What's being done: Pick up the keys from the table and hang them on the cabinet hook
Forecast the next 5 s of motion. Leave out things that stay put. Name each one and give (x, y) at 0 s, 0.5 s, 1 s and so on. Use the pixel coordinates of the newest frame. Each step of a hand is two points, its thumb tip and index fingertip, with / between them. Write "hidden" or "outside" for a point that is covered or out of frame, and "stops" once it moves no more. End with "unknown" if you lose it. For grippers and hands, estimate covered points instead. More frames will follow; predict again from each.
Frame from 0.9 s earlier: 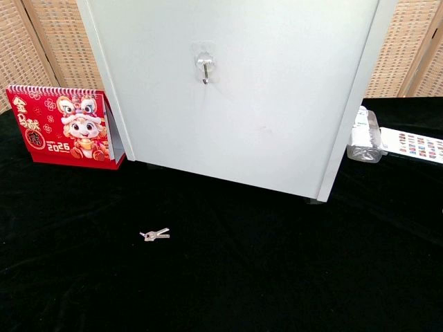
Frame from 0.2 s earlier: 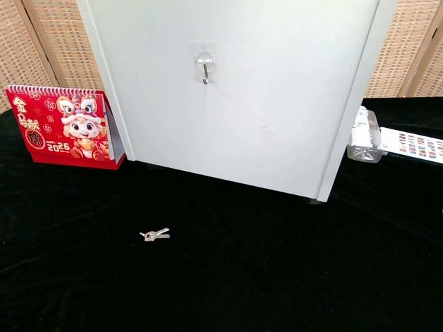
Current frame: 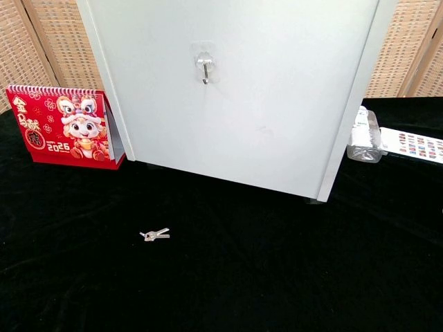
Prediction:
silver keys on ring: (154, 235) (154, 235) (154, 235) (154, 235) (154, 235) (154, 235) (154, 235) (151, 232) (140, 216) (144, 173) (165, 132)
five-fingered robot hand: outside (49, 247)/(72, 210) (109, 234)/(119, 222) (127, 235)/(134, 226) (134, 238)/(141, 230) (139, 237)/(144, 230) (142, 237)/(144, 232) (139, 230)/(142, 225) (137, 209)/(139, 205) (141, 163)/(145, 159) (162, 119)/(166, 116)

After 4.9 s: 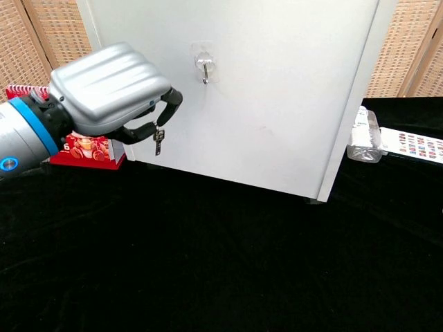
silver keys on ring: (159, 139) (184, 112) (197, 99) (202, 97) (205, 96) (204, 96) (203, 93) (204, 92) (203, 91) (205, 97) (206, 98)
five-fingered robot hand: (155, 127)/(159, 124) (182, 98)/(186, 96) (195, 85)/(199, 83) (200, 84)/(204, 81) (204, 82)/(208, 80) (205, 81)/(209, 79) (204, 77)/(208, 74) (206, 74)/(210, 72) (206, 73)/(211, 70) (207, 79)/(213, 75) (197, 83)/(216, 66)

